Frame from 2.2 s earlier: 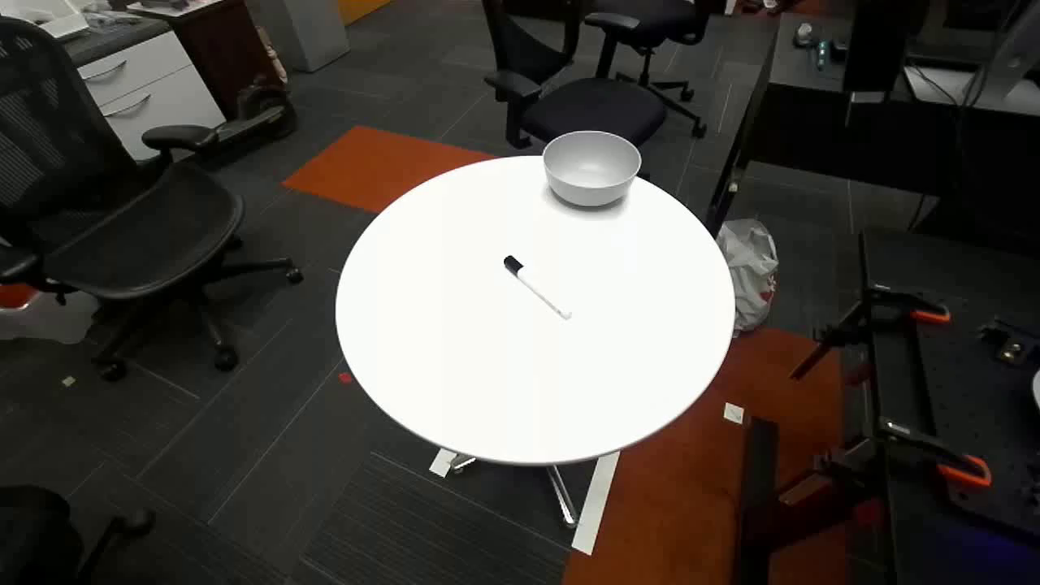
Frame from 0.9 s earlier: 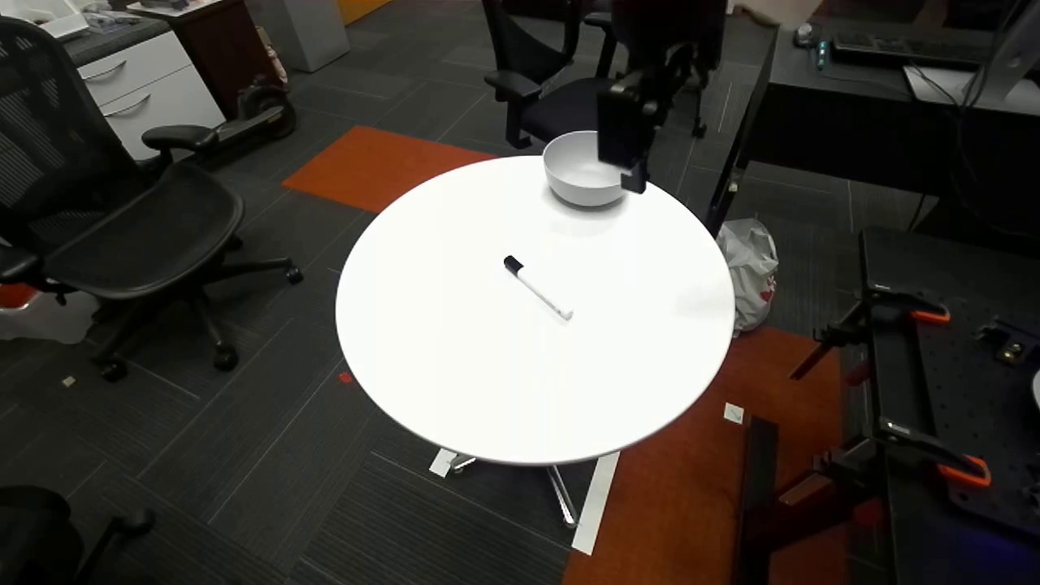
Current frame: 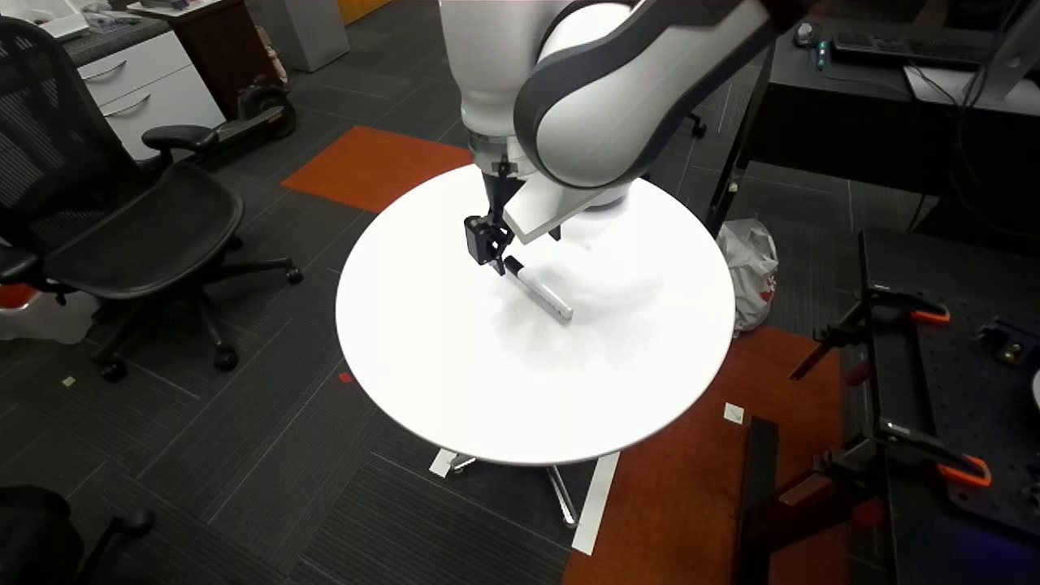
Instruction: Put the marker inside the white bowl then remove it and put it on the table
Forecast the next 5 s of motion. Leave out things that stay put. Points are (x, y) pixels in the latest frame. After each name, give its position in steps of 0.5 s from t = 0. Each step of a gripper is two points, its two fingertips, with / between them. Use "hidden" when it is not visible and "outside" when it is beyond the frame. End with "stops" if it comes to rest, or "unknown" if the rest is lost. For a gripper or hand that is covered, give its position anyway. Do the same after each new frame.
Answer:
white marker with black cap: (536, 288) (536, 288) (536, 288) (534, 288) (524, 284) (545, 199) (569, 153) (582, 135) (586, 157) (587, 167) (587, 167)
gripper: (552, 236)/(502, 268) (535, 250)/(486, 278) (536, 260)/(487, 285) (524, 272)/(499, 285) (514, 265)/(503, 271) (538, 174)/(525, 177) (576, 132)/(564, 133) (592, 122)/(580, 122) (603, 115)/(572, 113) (613, 110)/(561, 107) (613, 110)/(561, 107)

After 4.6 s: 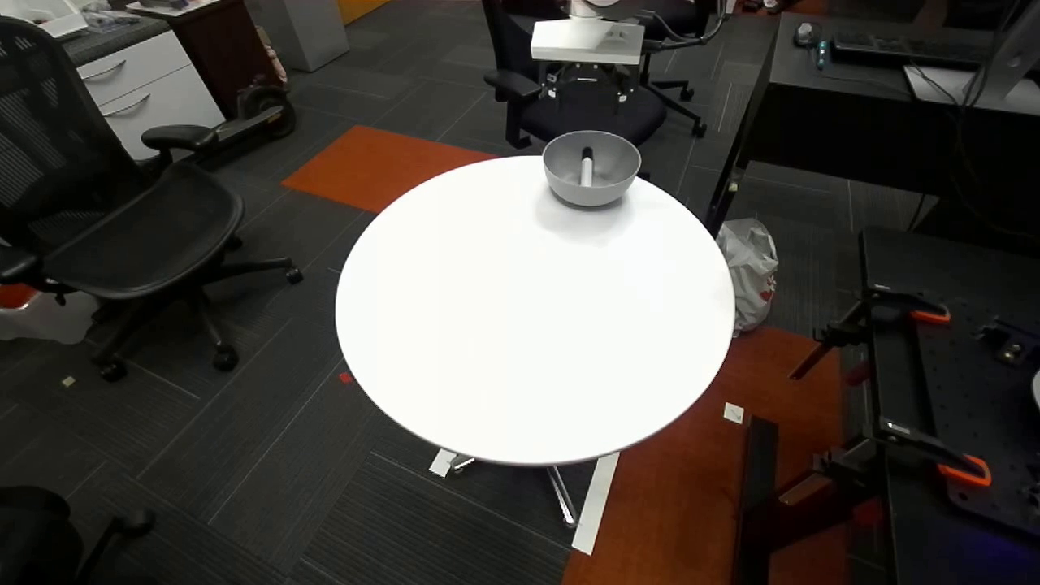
white marker with black cap: (587, 167) (587, 167) (590, 167) (593, 167) (588, 167) (586, 167) (588, 167) (588, 161) (583, 131) (563, 114) (534, 136)
gripper: (613, 110)/(561, 107) (613, 110)/(561, 107) (616, 121)/(565, 119) (621, 142)/(571, 142) (623, 155)/(574, 156) (617, 160)/(569, 161) (607, 172)/(576, 173) (600, 170)/(589, 170) (595, 130)/(584, 129) (576, 104)/(564, 102) (541, 115)/(527, 115)

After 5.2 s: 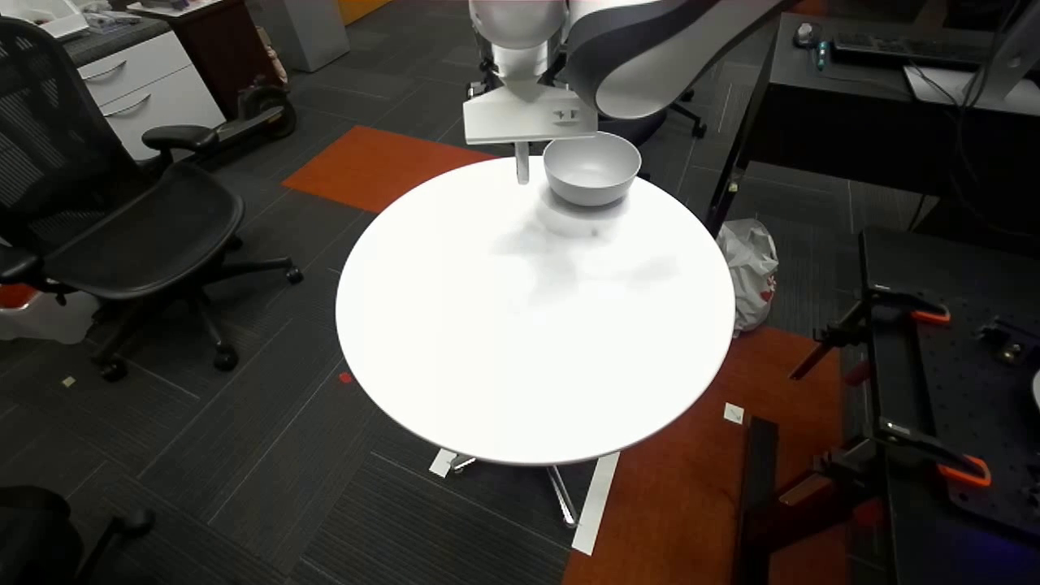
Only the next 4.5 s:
white marker with black cap: (522, 150) (513, 173) (504, 197) (503, 237) (508, 287) (514, 331) (516, 345) (525, 340) (537, 332) (544, 327)
gripper: (526, 127)/(512, 128) (500, 170)/(486, 172) (502, 169)/(487, 172) (484, 207)/(469, 211) (492, 257)/(477, 262) (506, 301)/(492, 306) (503, 311)/(481, 318) (515, 296)/(459, 313) (518, 258)/(453, 274) (521, 245)/(455, 261)

